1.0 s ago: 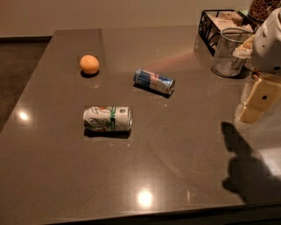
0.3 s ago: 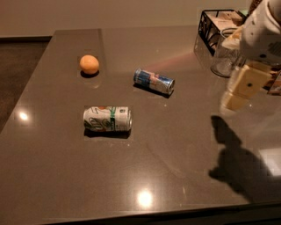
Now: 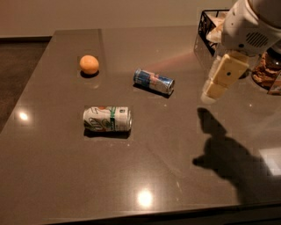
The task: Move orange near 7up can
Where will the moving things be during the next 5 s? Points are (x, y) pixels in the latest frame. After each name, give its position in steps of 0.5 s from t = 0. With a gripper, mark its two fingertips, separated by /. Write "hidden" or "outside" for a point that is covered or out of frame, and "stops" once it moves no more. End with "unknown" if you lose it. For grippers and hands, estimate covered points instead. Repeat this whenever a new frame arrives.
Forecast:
orange: (90, 65) (90, 65) (90, 65) (90, 65) (90, 65) (90, 65) (90, 65) (89, 65) (88, 67) (96, 65) (99, 69)
robot gripper: (207, 100)/(208, 38) (174, 84)/(182, 30) (141, 70)/(157, 25) (119, 66)/(137, 29) (101, 68)/(119, 35) (88, 73)/(108, 42) (79, 76)/(100, 49) (76, 77)/(94, 56) (79, 73)/(93, 62) (87, 71)/(100, 59) (89, 75)/(103, 63)

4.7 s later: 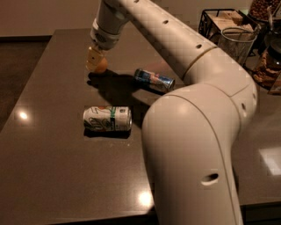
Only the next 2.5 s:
orange: (98, 64) (99, 72) (100, 79) (99, 86) (94, 92) (90, 97)
robot gripper: (90, 70)/(103, 58) (89, 77)/(104, 66) (89, 85)/(104, 73) (87, 92)/(104, 79) (82, 98)/(99, 85) (78, 103)/(95, 90)

